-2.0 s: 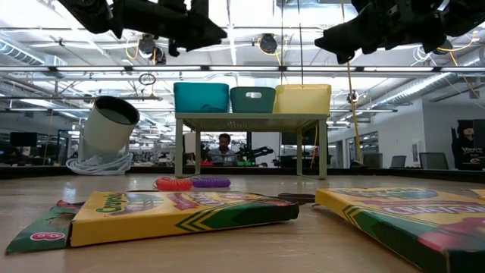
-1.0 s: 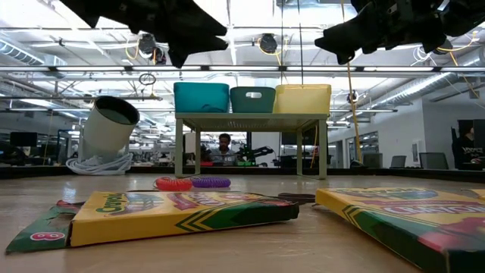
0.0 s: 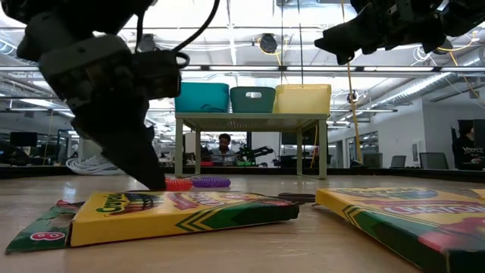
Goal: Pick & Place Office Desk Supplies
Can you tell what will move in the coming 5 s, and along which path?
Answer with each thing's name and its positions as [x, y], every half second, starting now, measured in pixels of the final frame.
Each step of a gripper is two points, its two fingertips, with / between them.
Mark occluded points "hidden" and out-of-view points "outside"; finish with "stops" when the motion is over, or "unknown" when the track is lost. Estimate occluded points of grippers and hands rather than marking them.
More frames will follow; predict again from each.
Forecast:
red spiral coil band: [173, 184] [173, 184] [173, 184] [171, 184] [164, 181] [160, 180] stops
thin black elastic band: [155, 192] [156, 191] [159, 189] [166, 175] [191, 118] [214, 67] [221, 40] [205, 46] [203, 66] [210, 80] hidden
robot's left gripper: [165, 190]/[161, 182] [139, 231]/[126, 231] [141, 230]/[141, 231] [182, 172]/[182, 173] [207, 93]/[207, 93] [226, 29]/[226, 28] outside [205, 8]/[205, 8] [207, 44]/[207, 44] [213, 69]/[213, 69] [210, 75]/[213, 74]

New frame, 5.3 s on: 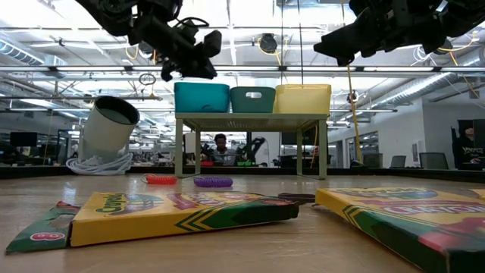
red spiral coil band: [160, 180] [160, 180] [160, 180] [160, 180] [160, 180] [160, 180] [217, 105] [246, 71] [265, 53] [283, 34] [282, 44]
robot's left gripper: [214, 75]/[218, 73] [229, 37]/[237, 31] [170, 115]/[175, 106] [144, 158]/[156, 154] [151, 176]/[161, 172] [152, 186]/[154, 185] [215, 106]/[216, 106] [263, 26]/[264, 25] [281, 27]/[281, 27] [280, 29]/[281, 29] [276, 28]/[283, 26]
robot's right gripper: [321, 40]/[315, 48] [322, 40]/[315, 48] [322, 40]/[315, 47] [322, 40]/[315, 47] [322, 40]/[315, 47] [322, 40]/[315, 47] [322, 40]/[315, 47] [320, 27]/[312, 37] [295, 30]/[288, 42] [286, 31]/[281, 41] [284, 41]/[283, 42]

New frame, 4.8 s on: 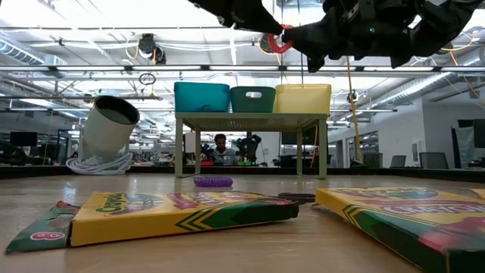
red spiral coil band: [281, 39] [283, 52] [269, 38] [265, 40] [254, 77] hidden hidden hidden hidden hidden hidden
purple spiral coil band: [213, 182] [213, 182] [213, 182] [213, 182] [213, 182] [213, 182] [213, 182] [213, 182] [215, 179] [224, 164] [233, 149]
robot's left gripper: [278, 29]/[281, 28] [260, 10]/[271, 0] [204, 34]/[216, 28] [166, 62]/[179, 55] [167, 59]/[176, 44] [167, 62]/[177, 47] [175, 68]/[180, 48] [207, 111]/[210, 97] [212, 175]/[220, 174] [201, 190]/[205, 192] [230, 151]/[230, 151]
robot's right gripper: [284, 36]/[283, 39] [284, 48]/[283, 50] [271, 32]/[271, 34] [264, 39]/[264, 40] [254, 72]/[255, 73] [256, 68]/[259, 75] [276, 28]/[276, 38] [301, 7]/[297, 17] [305, 23]/[301, 31] [307, 32]/[303, 40] [307, 35]/[303, 43]

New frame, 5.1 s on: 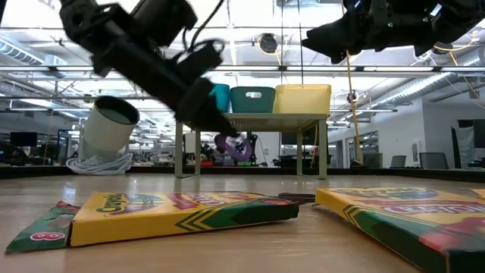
purple spiral coil band: [235, 146] [257, 101] [278, 57] [280, 47] [280, 47] [286, 58] [293, 49] [286, 53] [270, 65] [255, 77] hidden
robot's left gripper: [239, 132]/[239, 132] [276, 44]/[276, 44] [283, 33]/[284, 33] [283, 34]/[283, 34] [279, 33]/[284, 33] [251, 13]/[262, 0] [193, 28]/[199, 18] [172, 64]/[178, 54] [173, 67]/[179, 56] stops
robot's right gripper: [307, 35]/[303, 43] [295, 47]/[291, 58] [287, 45]/[280, 59] [284, 52]/[283, 55] [284, 53]/[284, 54] [286, 59]/[286, 59] [293, 55]/[292, 56] [283, 23]/[282, 24] [251, 59]/[252, 59] [257, 72]/[260, 74] [256, 73]/[262, 78]

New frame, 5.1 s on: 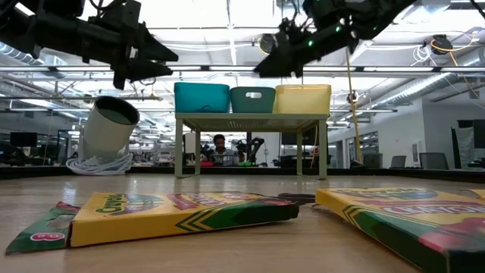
thin brown elastic band: [283, 197] [283, 197] [283, 197] [283, 197] [283, 197] [282, 191] [281, 189] [281, 190] [281, 189] [279, 185] [276, 144]
Crayola crayon box with green hang tab: [163, 217] [163, 217] [154, 219] [146, 222] [136, 224] stops
robot's left gripper: [174, 70]/[179, 56] [197, 64]/[199, 48] [254, 106]/[247, 103] [262, 172]/[244, 182] [250, 200]/[237, 208] [249, 201]/[249, 202] [269, 130]/[269, 130] [281, 158]/[283, 159] [274, 197]/[274, 202] [272, 178]/[272, 179] [276, 89]/[276, 89]
robot's right gripper: [257, 67]/[262, 72] [283, 10]/[284, 18] [298, 23]/[298, 31] [299, 29]/[299, 37] [299, 29]/[299, 38] [300, 34]/[300, 42] [301, 37]/[300, 45] [301, 38]/[301, 47] [301, 38]/[301, 47] [301, 38]/[301, 47] [302, 43]/[301, 51]

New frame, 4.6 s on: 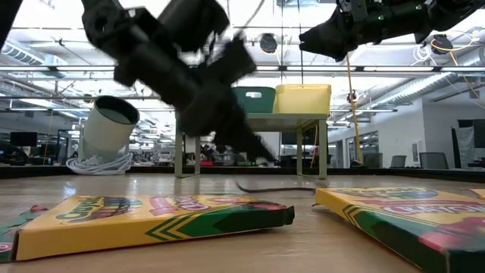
thin brown elastic band: [279, 184] [275, 135] [271, 86] [236, 47] [216, 47] [207, 75] hidden hidden hidden hidden hidden
robot's left gripper: [273, 155]/[273, 155] [275, 71]/[275, 71] [273, 41]/[273, 41] [247, 8]/[247, 8] [210, 9]/[210, 9] [209, 48]/[209, 48] [198, 62]/[208, 59] [212, 50]/[217, 37] [111, 62]/[96, 2] outside outside
robot's right gripper: [301, 39]/[301, 47] [302, 45]/[302, 54] [309, 38]/[304, 49] [311, 46]/[306, 55] [319, 38]/[313, 46] stops

